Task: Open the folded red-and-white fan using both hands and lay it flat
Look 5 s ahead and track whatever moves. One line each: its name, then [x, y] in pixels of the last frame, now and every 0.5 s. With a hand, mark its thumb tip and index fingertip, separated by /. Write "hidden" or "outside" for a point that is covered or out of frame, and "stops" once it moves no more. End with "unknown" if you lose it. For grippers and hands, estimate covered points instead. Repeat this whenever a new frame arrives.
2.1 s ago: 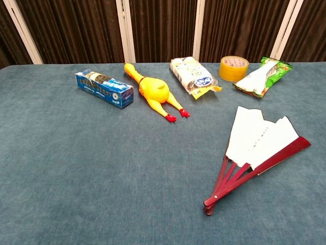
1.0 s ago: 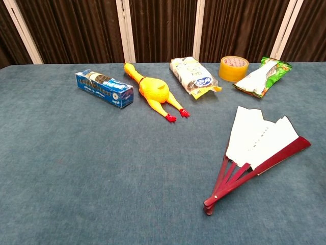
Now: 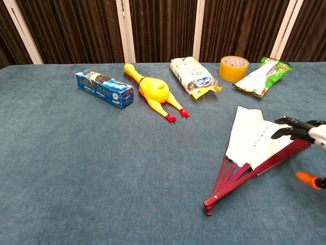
red-and-white folding fan: [256, 150] [256, 150] [257, 151] [255, 150] [251, 150] [251, 149] [256, 145] [257, 139] [258, 124] [265, 103] [263, 62]
right robot hand: [296, 174]/[271, 137] [280, 177]/[259, 148] [281, 175]/[263, 151] [276, 177]/[262, 158] [265, 174]/[258, 161] [268, 163]/[264, 154] [275, 150]/[271, 142] [276, 141]/[272, 133] [277, 118]/[274, 112] [276, 88]/[276, 81] [268, 34]/[269, 26]

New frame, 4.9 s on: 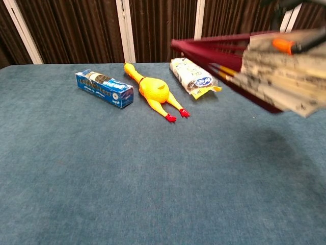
red-and-white folding fan: [267, 68] [231, 52] [153, 51] [112, 44] [93, 48] [77, 50] [81, 53] [92, 47] [105, 41] [115, 37] [134, 36]
left robot hand: outside outside outside [0, 117]/[7, 64] [22, 126]/[21, 72] [44, 126]/[40, 83] [68, 122]/[60, 98] [53, 105]/[45, 85] [27, 84]/[20, 66] [14, 66]/[11, 48] [10, 52]/[7, 33]
right robot hand: [273, 42]/[274, 34] [261, 23]/[262, 15] outside outside outside outside outside outside outside outside outside

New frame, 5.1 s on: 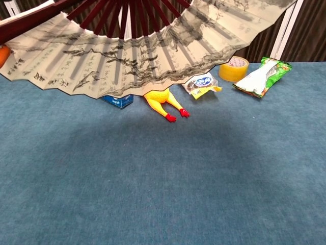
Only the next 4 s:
red-and-white folding fan: [140, 37] [155, 35] [201, 59] [219, 66] [247, 96] [264, 102] [259, 112] [247, 131] [247, 140]
left robot hand: [9, 48]/[6, 30] [10, 36]/[8, 15] [15, 32]/[22, 25] [12, 38]/[23, 12] outside outside outside outside outside
right robot hand: outside outside [267, 10]/[268, 3] [282, 33]/[282, 24] [313, 58]/[309, 34] [325, 61]/[308, 32] [325, 63]/[302, 32] [325, 59]/[308, 27] outside

